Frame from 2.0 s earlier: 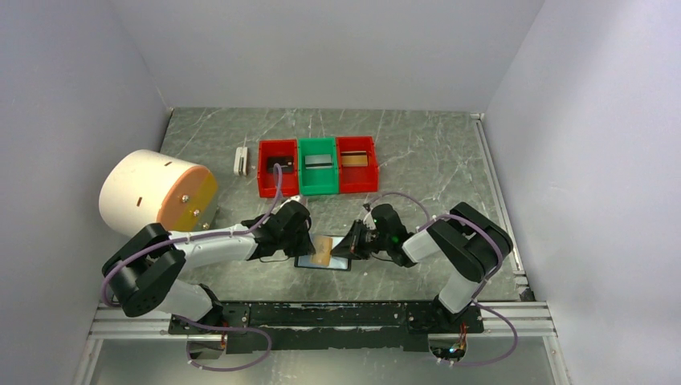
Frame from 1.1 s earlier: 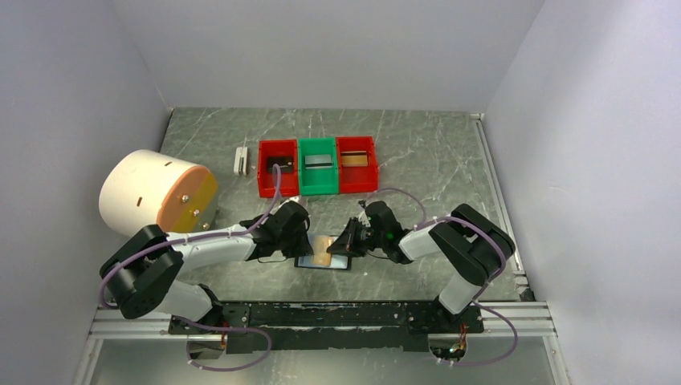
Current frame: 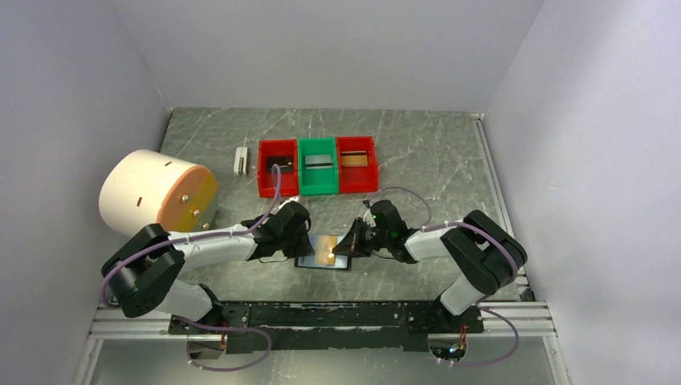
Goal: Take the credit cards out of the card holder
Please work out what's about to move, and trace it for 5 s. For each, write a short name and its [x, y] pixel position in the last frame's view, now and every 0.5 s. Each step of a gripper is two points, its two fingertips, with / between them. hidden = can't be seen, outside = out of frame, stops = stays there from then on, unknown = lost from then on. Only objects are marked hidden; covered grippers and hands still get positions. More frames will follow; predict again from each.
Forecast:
gold credit card: [327, 250] [333, 250] [332, 250] [349, 215] [363, 179] hidden hidden hidden [354, 160] stops
robot's left gripper: [310, 253]/[311, 253] [311, 253]/[311, 252] [310, 253]/[311, 252] [304, 253]/[309, 252] [284, 239]/[303, 235] [261, 227]/[288, 220] [254, 231]/[281, 224] [250, 236]/[278, 229] [249, 237]/[277, 229] [253, 236]/[281, 228] [243, 235]/[270, 222]
robot's right gripper: [334, 251]/[334, 251] [339, 251]/[341, 252] [336, 249]/[337, 249] [351, 216]/[351, 216] [366, 171]/[366, 171] [362, 154]/[363, 153] [357, 157]/[357, 157] [354, 154]/[354, 152] [354, 160]/[356, 148] [349, 131]/[365, 119] [317, 234]/[339, 229]

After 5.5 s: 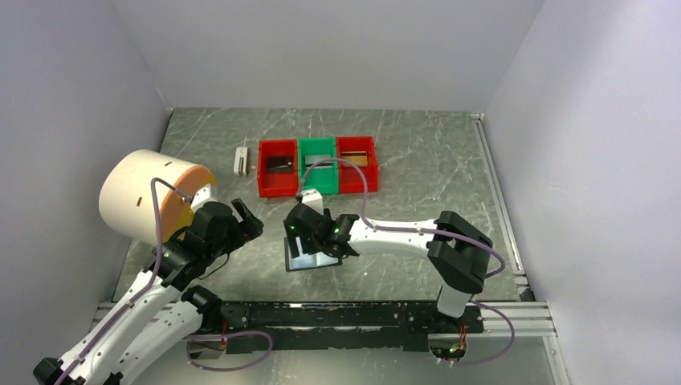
robot's left gripper: [234, 237]/[261, 222] [233, 237]/[260, 222] [233, 237]/[260, 222] [233, 238]/[260, 222] [249, 237]/[276, 226] [290, 239]/[309, 231] [301, 237]/[318, 227] [312, 242]/[320, 236] [325, 239]/[333, 235] [301, 227]/[316, 221] [246, 240]/[266, 224]
robot's right gripper: [293, 248]/[317, 241] [295, 254]/[318, 246] [293, 255]/[317, 247] [295, 252]/[309, 248] [304, 250]/[310, 249] [308, 252]/[312, 253] [308, 253]/[312, 254] [305, 252]/[315, 255] [325, 244]/[337, 247] [322, 244]/[334, 244] [291, 254]/[312, 248]

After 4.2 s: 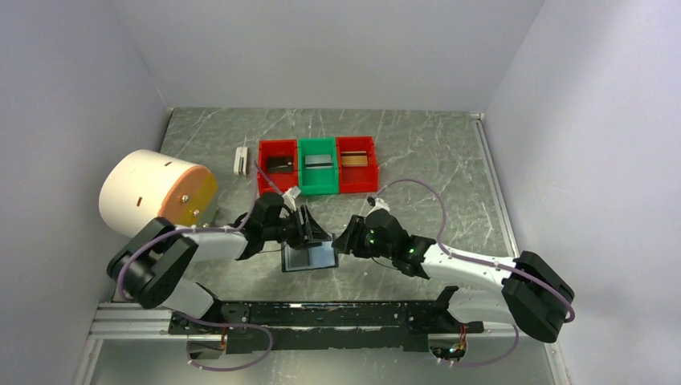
robot's left gripper: [322, 243]/[331, 239] [267, 234]/[287, 222] [239, 243]/[259, 227] [237, 243]/[258, 227] [242, 243]/[264, 228] [247, 241]/[268, 228] [269, 237]/[289, 226] [296, 248]/[309, 239] [309, 246]/[312, 244] [321, 241]/[328, 238] [310, 235]/[323, 230]
robot's right gripper: [333, 244]/[343, 246] [296, 247]/[315, 244] [290, 256]/[311, 248] [292, 256]/[308, 250] [299, 250]/[303, 249] [306, 249]/[306, 249] [311, 250]/[311, 250] [313, 247]/[313, 247] [314, 247]/[316, 248] [339, 229]/[346, 231] [335, 241]/[340, 241]

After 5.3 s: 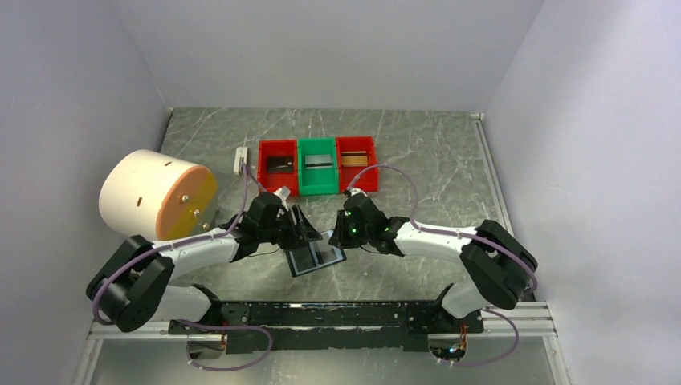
black credit card: [326, 249] [326, 249] [326, 249] [326, 249] [325, 249] [323, 249] [317, 247] [311, 245] [304, 234] [295, 223] [299, 223]
robot's left gripper: [309, 244]/[322, 238] [311, 244]/[323, 238] [313, 253]/[325, 246] [320, 254]/[322, 253] [319, 255]/[323, 253] [318, 254]/[319, 254] [315, 254]/[316, 254] [309, 250]/[309, 250] [297, 230]/[298, 230] [291, 229]/[291, 229] [296, 231]/[297, 231]
robot's right gripper: [330, 242]/[332, 242] [334, 247]/[334, 247] [334, 247]/[334, 247] [335, 247]/[335, 247] [335, 247]/[335, 247] [335, 247]/[335, 247] [335, 246]/[335, 247] [332, 243]/[338, 244] [317, 231]/[327, 232] [303, 223]/[313, 223] [301, 220]/[304, 219]

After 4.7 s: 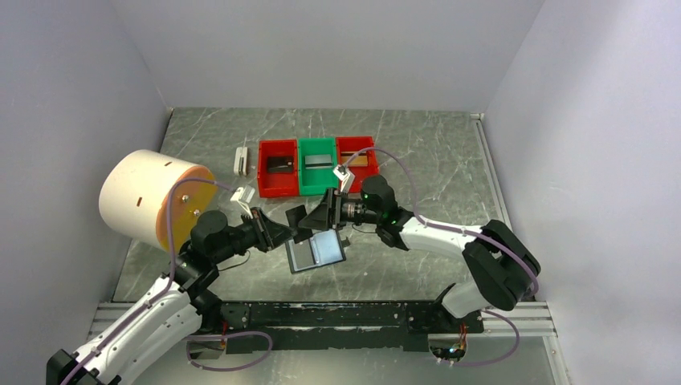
black credit card: [299, 223] [300, 223] [301, 225] [307, 219] [305, 201] hidden hidden hidden hidden hidden hidden
robot's left gripper: [295, 230]/[296, 230] [297, 231]/[298, 231] [295, 230]/[298, 231] [271, 220]/[288, 219] [231, 216]/[259, 206] [207, 216]/[236, 202] [211, 201]/[239, 191] [216, 198]/[244, 191] stops
robot's right gripper: [299, 224]/[307, 223] [304, 218]/[304, 218] [305, 219]/[305, 219] [311, 217]/[311, 217] [308, 197]/[308, 197] [283, 172]/[283, 172] [271, 168]/[271, 168] [274, 162]/[274, 162] [277, 161]/[277, 161] [279, 161]/[280, 155] [277, 170]/[279, 157]

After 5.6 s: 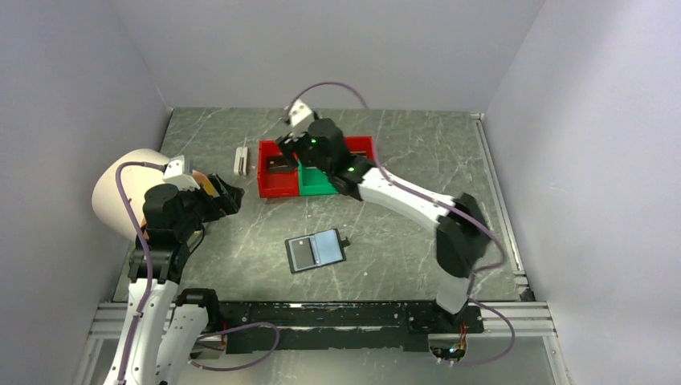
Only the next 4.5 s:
robot's left gripper: [213, 196]/[241, 189] [223, 197]/[249, 192] [268, 223]/[286, 221] [287, 243]/[298, 240] [292, 254]/[302, 251] stops
robot's right gripper: [284, 149]/[303, 133] [326, 229]/[345, 228] [321, 244]/[333, 245] [312, 252]/[319, 253] [310, 254]/[315, 255] [311, 255]/[314, 256] [314, 255]/[314, 255] [316, 254]/[318, 255] [315, 252]/[316, 252] [321, 251]/[322, 251]

